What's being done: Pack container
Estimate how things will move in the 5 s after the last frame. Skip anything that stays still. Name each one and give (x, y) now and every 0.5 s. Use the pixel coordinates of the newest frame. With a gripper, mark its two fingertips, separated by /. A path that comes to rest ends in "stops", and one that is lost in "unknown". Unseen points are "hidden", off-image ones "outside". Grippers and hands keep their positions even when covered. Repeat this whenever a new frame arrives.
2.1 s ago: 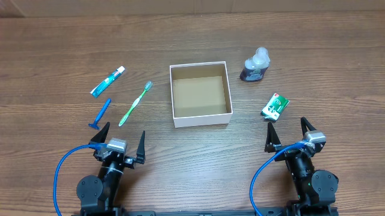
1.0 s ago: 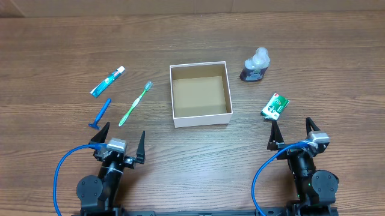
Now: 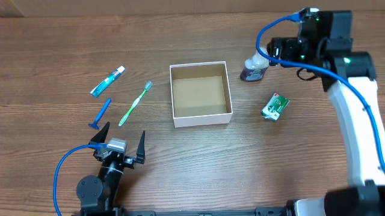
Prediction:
dark soap pump bottle: (255, 66) (255, 66) (255, 66) (255, 66) (229, 66) (190, 74) (186, 75) stops
robot's right gripper: (268, 49)/(299, 47) (250, 60)/(273, 57) (252, 55)/(266, 53) (259, 59)/(264, 58) (217, 47)/(224, 47) (194, 48)/(200, 48) (183, 61)/(189, 60) (172, 59)/(201, 56) (268, 29)/(300, 40) (269, 25)/(298, 40) (278, 53)/(308, 65)

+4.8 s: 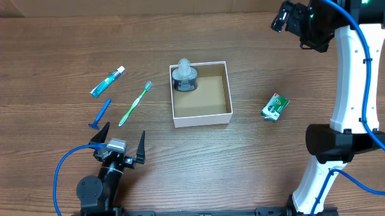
green soap packet: (275, 107) (275, 107) (275, 107) (271, 103) (241, 94) (216, 85) (213, 86) stops
robot's left gripper: (107, 121)/(141, 129) (107, 121)/(141, 129) (107, 121)/(141, 129) (107, 121)/(141, 129) (107, 121)/(141, 129) (107, 121)/(141, 129) (107, 121)/(141, 129) (107, 121)/(141, 128) (103, 120)/(138, 127) (119, 90)/(146, 88) (112, 95)/(140, 97)
robot's right gripper: (273, 27)/(303, 41) (271, 84)/(297, 97) (261, 102)/(284, 115) (265, 99)/(277, 105) (234, 57)/(246, 61) (209, 81)/(221, 81) (205, 62)/(230, 63) (299, 55)/(325, 70) (297, 65)/(323, 80) stops

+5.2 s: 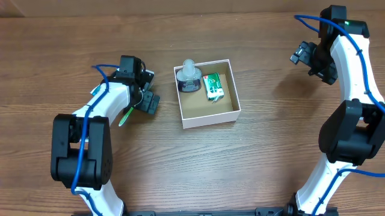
green toothbrush: (135, 104) (141, 110) (141, 69) (186, 79) (204, 99) (206, 105) stops
teal toothpaste tube: (107, 82) (107, 82) (107, 82) (107, 82) (107, 82) (107, 82) (107, 82) (107, 82) (110, 87) (127, 70) (146, 51)
robot's left gripper: (128, 90)/(154, 98) (140, 104)/(143, 105) (142, 66)/(143, 66) (216, 79)/(217, 82) (202, 83)/(212, 100) (130, 25)/(163, 48) (97, 61)/(122, 67) (102, 71)/(124, 78) (111, 75)/(114, 75) (124, 31)/(127, 32) (143, 2)/(157, 12)

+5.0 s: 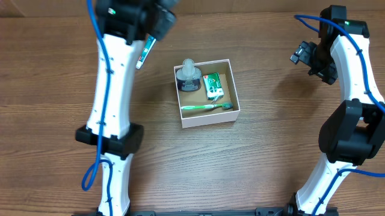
teal toothpaste tube: (146, 50) (146, 52) (147, 52) (147, 52) (146, 52) (151, 40) (191, 49) (207, 67) (201, 87) (200, 92) (200, 92)
robot's left gripper: (151, 3)/(165, 13) (144, 57)/(154, 61) (143, 32)/(156, 34) (142, 35)/(154, 40) (140, 53)/(144, 56) (143, 47)/(144, 48) (196, 30)/(199, 33) (208, 66)/(220, 81) (133, 29)/(165, 52) (92, 97)/(119, 102) (82, 101)/(111, 105)

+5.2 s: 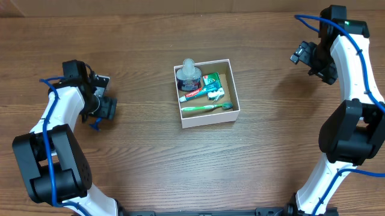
blue razor: (102, 116) (109, 115) (145, 80) (183, 75) (199, 103) stops
robot's left gripper: (89, 102)/(111, 105) (101, 115)/(109, 115) (124, 85)/(125, 85) (208, 71)/(208, 72) (225, 45)/(246, 76) (69, 63)/(128, 72) (100, 104)/(138, 114) (111, 121)/(144, 129) stops
robot's right gripper: (297, 64)/(322, 79) (297, 64)/(322, 79) (297, 64)/(322, 79) (297, 64)/(322, 79) (297, 64)/(322, 79) (297, 64)/(322, 79) (297, 64)/(322, 79) (297, 64)/(322, 79) (285, 52)/(313, 66) (292, 93)/(319, 98) (279, 117)/(308, 119)

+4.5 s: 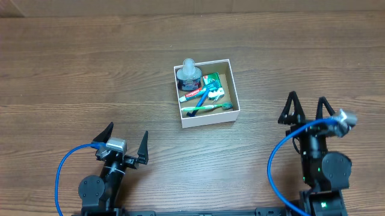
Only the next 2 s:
robot's right gripper: (292, 93)/(319, 98) (279, 117)/(308, 119) (277, 121)/(308, 121) stops

